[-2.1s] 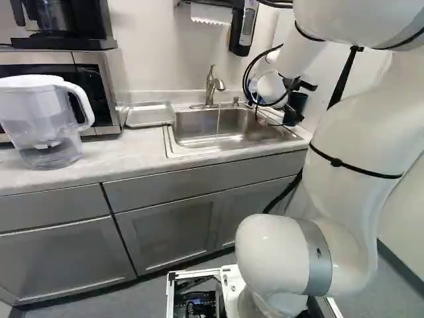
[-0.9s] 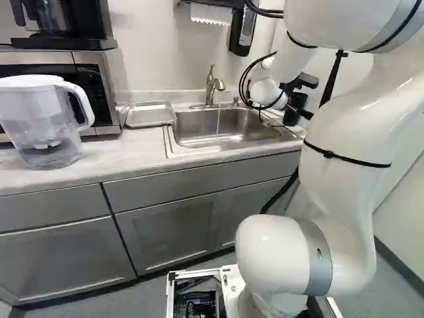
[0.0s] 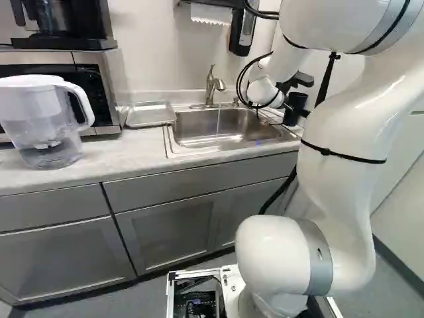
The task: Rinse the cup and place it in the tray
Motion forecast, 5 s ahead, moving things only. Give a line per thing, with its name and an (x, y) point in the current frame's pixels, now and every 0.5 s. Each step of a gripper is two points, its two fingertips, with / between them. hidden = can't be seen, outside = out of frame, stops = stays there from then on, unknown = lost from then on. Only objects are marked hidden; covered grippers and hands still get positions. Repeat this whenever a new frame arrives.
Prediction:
dark blue cup: (294, 109) (295, 109) (294, 102) (291, 94) (286, 90) (279, 89) (274, 90) (271, 91) (267, 92) (263, 93) (258, 93)
robot gripper: (288, 103)/(309, 115) (291, 105)/(302, 110) (291, 99)/(302, 104) (288, 92)/(299, 97) (283, 88)/(295, 93) (275, 87)/(288, 92) (270, 88)/(283, 93) (267, 89)/(281, 93) (263, 89)/(277, 92) (258, 89)/(273, 92) (252, 89)/(268, 91)

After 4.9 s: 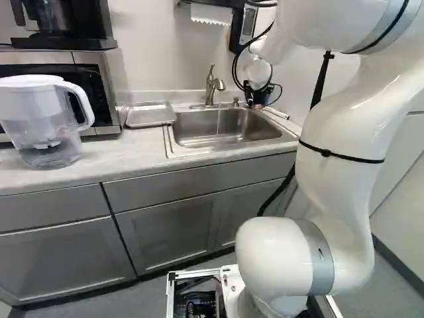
dark blue cup: (259, 93) (255, 94) (256, 95) (258, 97) (259, 98) (257, 99) (256, 100) (254, 100) (253, 100) stops
robot gripper: (254, 89)/(269, 91) (249, 90)/(264, 91) (250, 91)/(265, 92) (251, 92)/(267, 94) (252, 94)/(267, 96) (251, 94)/(266, 97) (250, 95)/(265, 98) (249, 94)/(263, 99) (247, 93)/(262, 98) (248, 92)/(262, 96) (247, 90)/(261, 95)

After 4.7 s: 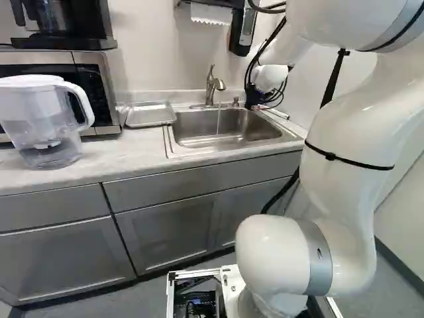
dark blue cup: (253, 97) (253, 96) (252, 95) (252, 94) (252, 94) (251, 95) (249, 96) (247, 98) (246, 102) (244, 105) (242, 108)
robot gripper: (248, 91)/(262, 95) (247, 90)/(261, 94) (246, 89)/(260, 93) (246, 88)/(260, 91) (245, 88)/(260, 91) (244, 90)/(259, 92) (242, 91)/(257, 93) (241, 93)/(255, 95) (238, 98)/(253, 99) (236, 102)/(252, 103) (235, 104)/(250, 105)

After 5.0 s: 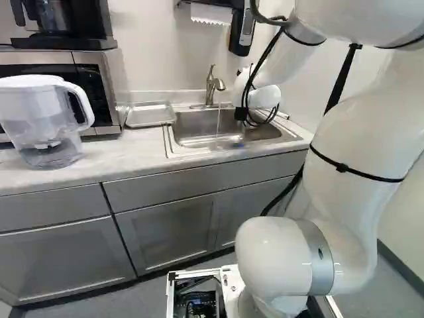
dark blue cup: (242, 108) (240, 112) (238, 115) (234, 116) (227, 117) (221, 118) stops
robot gripper: (235, 104)/(250, 105) (233, 107)/(248, 109) (231, 110)/(246, 111) (227, 111)/(242, 112) (220, 112)/(235, 113) (213, 113)/(229, 113) stops

